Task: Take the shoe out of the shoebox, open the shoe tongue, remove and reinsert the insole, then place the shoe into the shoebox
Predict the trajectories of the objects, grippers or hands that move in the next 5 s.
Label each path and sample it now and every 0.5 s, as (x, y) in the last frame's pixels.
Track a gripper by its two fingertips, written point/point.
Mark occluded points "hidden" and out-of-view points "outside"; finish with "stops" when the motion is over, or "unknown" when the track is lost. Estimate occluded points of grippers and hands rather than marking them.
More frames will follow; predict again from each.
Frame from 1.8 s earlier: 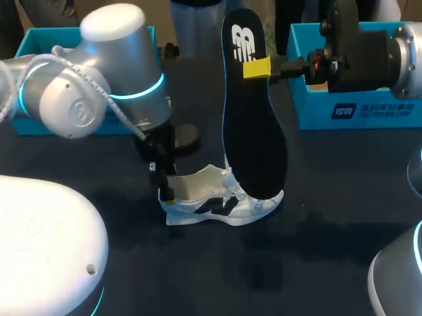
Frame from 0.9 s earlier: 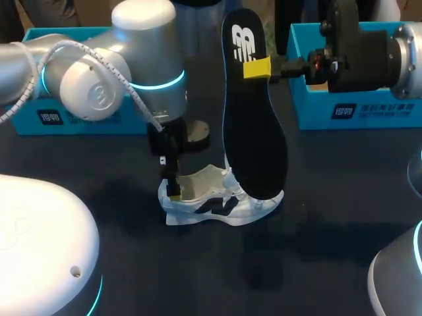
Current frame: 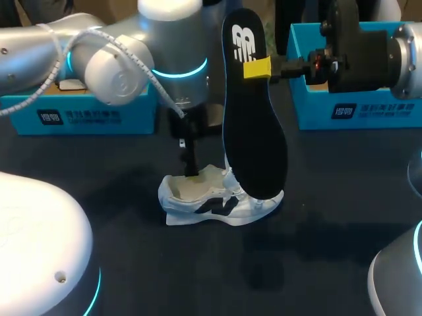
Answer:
white sneaker: (221, 197) (221, 197) (221, 197) (220, 199) (217, 188) (220, 180) (225, 185) (224, 186) (219, 183) (223, 180) (228, 178)
robot's left gripper: (191, 152)/(194, 178) (207, 168)/(209, 186) (210, 181)/(211, 187) (211, 189)/(211, 189) (210, 173)/(209, 173) (218, 166)/(217, 166) (222, 168)/(221, 169) (221, 169)/(220, 170) (219, 169)/(218, 169) (226, 167)/(225, 167) (230, 163)/(229, 163)

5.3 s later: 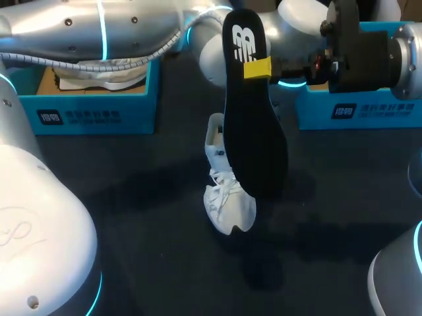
white sneaker: (230, 176) (229, 182) stops
black and blue insole: (253, 109) (253, 109) (253, 109) (253, 109) (253, 109) (253, 109) (257, 106) (265, 92) (262, 94) (260, 97) (252, 94)
robot's left gripper: (236, 165)/(235, 165) (236, 173)/(235, 173) (241, 177)/(236, 176) (256, 160)/(231, 159) (253, 128)/(218, 136) (241, 118)/(207, 131) (243, 108)/(212, 126) (235, 92)/(211, 116) (229, 77)/(215, 105) (221, 72)/(214, 103) (218, 74)/(213, 106)
robot's right gripper: (244, 73)/(244, 73) (244, 73)/(244, 73) (244, 73)/(244, 73) (244, 73)/(244, 73) (244, 73)/(244, 73) (244, 73)/(244, 73) (253, 60)/(253, 61) (267, 54)/(267, 55) (262, 56)/(262, 57) (271, 57)/(270, 58) (262, 63)/(262, 64)

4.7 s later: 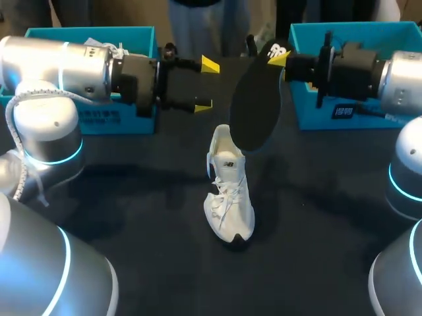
black and blue insole: (259, 97) (248, 92) (234, 92) (226, 92) (221, 91) (207, 90) (202, 90) (202, 90) (203, 86) (204, 81) (204, 78)
robot's left gripper: (218, 72)/(212, 103) (218, 74)/(215, 106) (222, 75)/(221, 104) (224, 87)/(224, 93) (220, 87)/(220, 89) (204, 86)/(204, 88) (201, 85)/(201, 87) (201, 85)/(201, 87) (202, 85)/(202, 87) (203, 79)/(203, 82) (201, 75)/(201, 78)
robot's right gripper: (269, 64)/(269, 65) (254, 60)/(254, 61) (231, 60)/(231, 61) (225, 62)/(225, 63) (222, 55)/(225, 70) (242, 56)/(246, 88) (258, 57)/(259, 89) (280, 61)/(280, 93) (295, 58)/(293, 91) stops

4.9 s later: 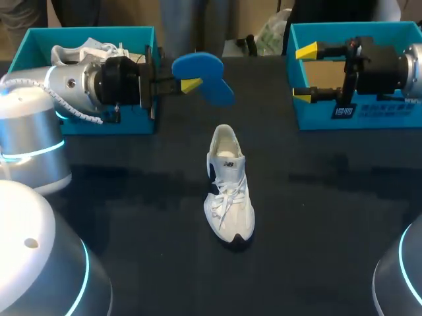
black and blue insole: (204, 78) (204, 77) (204, 79) (204, 86) (206, 88) (208, 90) (212, 92) (217, 92) (222, 92) stops
robot's left gripper: (201, 76)/(201, 78) (200, 74)/(200, 76) (201, 77)/(201, 77) (202, 74)/(202, 73) (204, 67)/(204, 66) (205, 69)/(205, 67) (211, 72)/(210, 71) (219, 73)/(219, 71) (222, 72)/(222, 70) stops
robot's right gripper: (296, 58)/(293, 91) (296, 58)/(293, 91) (296, 58)/(293, 91) (296, 58)/(293, 91) (296, 58)/(293, 91) (296, 58)/(293, 91) (287, 62)/(289, 91) (273, 52)/(285, 79) (258, 42)/(282, 67) (247, 36)/(282, 57) (240, 39)/(281, 51)

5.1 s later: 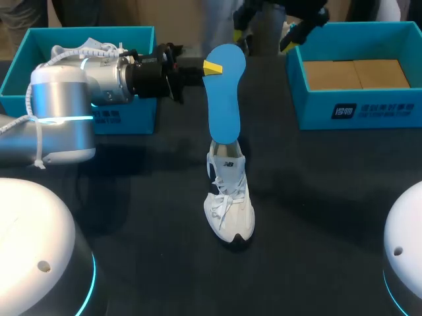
robot's right gripper: (236, 40)/(277, 49) (220, 40)/(264, 42) (210, 46)/(255, 43) (209, 51)/(254, 47) (206, 51)/(250, 46) (210, 45)/(254, 43) (231, 42)/(275, 46) (241, 36)/(283, 48) (248, 40)/(284, 59) (258, 47)/(287, 70) (265, 54)/(283, 81)

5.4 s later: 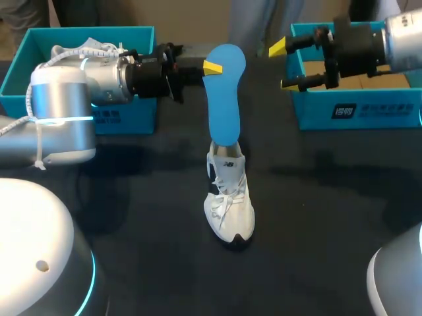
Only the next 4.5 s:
black and blue insole: (224, 93) (224, 93) (223, 83) (222, 73) (217, 56) (214, 47) (212, 51) (211, 56) (212, 60) (213, 64)
robot's left gripper: (222, 72)/(222, 71) (222, 72)/(222, 71) (223, 74)/(223, 72) (220, 60)/(219, 59) (213, 49)/(212, 49) (212, 46)/(212, 47) (211, 55)/(211, 57) (209, 57)/(209, 59) (210, 61)/(210, 63) (211, 65)/(211, 67)

